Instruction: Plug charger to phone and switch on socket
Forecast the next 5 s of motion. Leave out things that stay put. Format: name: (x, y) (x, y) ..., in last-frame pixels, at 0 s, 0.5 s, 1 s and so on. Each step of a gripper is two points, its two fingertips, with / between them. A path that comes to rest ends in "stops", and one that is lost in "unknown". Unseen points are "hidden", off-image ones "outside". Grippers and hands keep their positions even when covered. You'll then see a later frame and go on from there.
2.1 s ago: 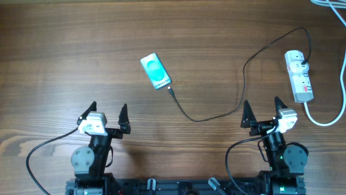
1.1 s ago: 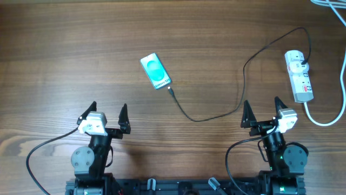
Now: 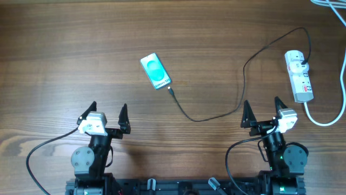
robot's left gripper: (96, 102)/(124, 104) (96, 102)/(124, 104) (96, 102)/(124, 104) (96, 102)/(124, 104) (96, 102)/(124, 104) (89, 83)/(120, 86) (116, 72)/(136, 56) (133, 79)/(154, 64) (152, 80)/(175, 66) (155, 83)/(176, 70) (147, 80)/(167, 67)

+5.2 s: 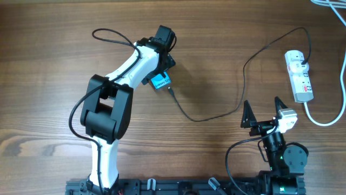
smartphone with turquoise screen: (156, 71) (156, 71) (156, 71) (156, 71) (156, 71) (156, 71) (155, 71) (153, 73) (151, 74) (148, 76) (145, 77)
robot's left gripper: (145, 77)/(165, 65) (145, 76)/(165, 64) (145, 76)/(165, 64) (145, 76)/(165, 64) (145, 76)/(165, 64) (145, 76)/(165, 64) (144, 77)/(164, 65) (142, 72)/(161, 62) (145, 93)/(167, 83) (140, 80)/(158, 71) (135, 85)/(154, 74)

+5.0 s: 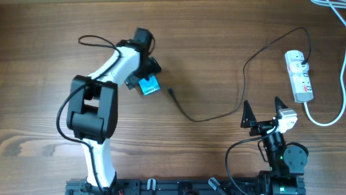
smartphone with turquoise screen: (145, 77) (142, 79) (139, 81) (137, 82) (138, 82) (142, 84) (147, 88) (151, 90) (154, 93) (168, 95) (191, 100)
robot's left gripper: (135, 85)/(154, 74) (131, 93)/(150, 85) (127, 84)/(148, 74) (127, 83)/(148, 73) (128, 84)/(149, 74) (133, 83)/(148, 79) (147, 93)/(163, 89) (149, 97)/(165, 92) (148, 97)/(170, 89) (150, 90)/(171, 81) (143, 81)/(160, 67)
robot's right gripper: (246, 101)/(274, 97) (246, 101)/(274, 97) (246, 101)/(274, 97) (232, 109)/(255, 100) (228, 78)/(246, 78) (175, 100)/(191, 97) (150, 102)/(164, 99) (152, 101)/(159, 100) (156, 99)/(160, 99) (158, 95)/(159, 95) (192, 101)/(193, 101)

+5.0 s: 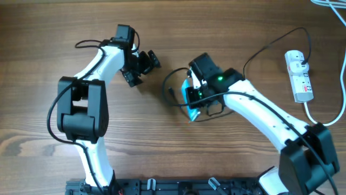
smartphone with turquoise screen: (191, 100) (215, 89) (213, 90) (212, 89) (211, 84) (207, 71) (199, 53) (194, 49) (188, 46) (184, 42) (184, 43)
robot's left gripper: (143, 81)/(160, 67) (141, 81)/(159, 66) (141, 81)/(159, 66) (141, 81)/(159, 66) (141, 81)/(159, 66) (142, 76)/(159, 63) (181, 68)/(181, 60) (197, 56)/(197, 53) (175, 41)/(174, 37) (188, 44)/(188, 42) (188, 43)/(188, 42)
robot's right gripper: (192, 101)/(193, 101) (211, 87)/(212, 86) (206, 88)/(215, 86) (206, 83)/(215, 80) (211, 83)/(212, 83) (210, 67)/(210, 67) (202, 49)/(203, 49) (202, 42)/(202, 42) (201, 41)/(201, 41) (187, 38)/(187, 38) (188, 31)/(188, 32)

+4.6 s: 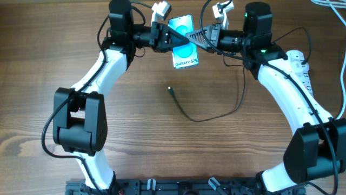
smartphone with turquoise screen: (183, 42) (184, 43) (166, 62) (143, 84) (142, 83) (141, 80) (140, 78) (137, 75) (137, 75) (137, 77) (137, 79)
robot's left gripper: (188, 43)/(188, 42) (188, 43)/(187, 43) (184, 61)/(184, 61) (140, 88)/(140, 87) (140, 82)/(140, 82) (138, 80)/(140, 79) (138, 76)/(138, 76) (133, 69)/(135, 69) (134, 70)/(137, 69) (135, 72)/(137, 71) (136, 72)/(138, 72)
robot's right gripper: (187, 37)/(188, 37) (188, 32)/(189, 33) (203, 62)/(222, 66) (216, 64)/(241, 68) stops

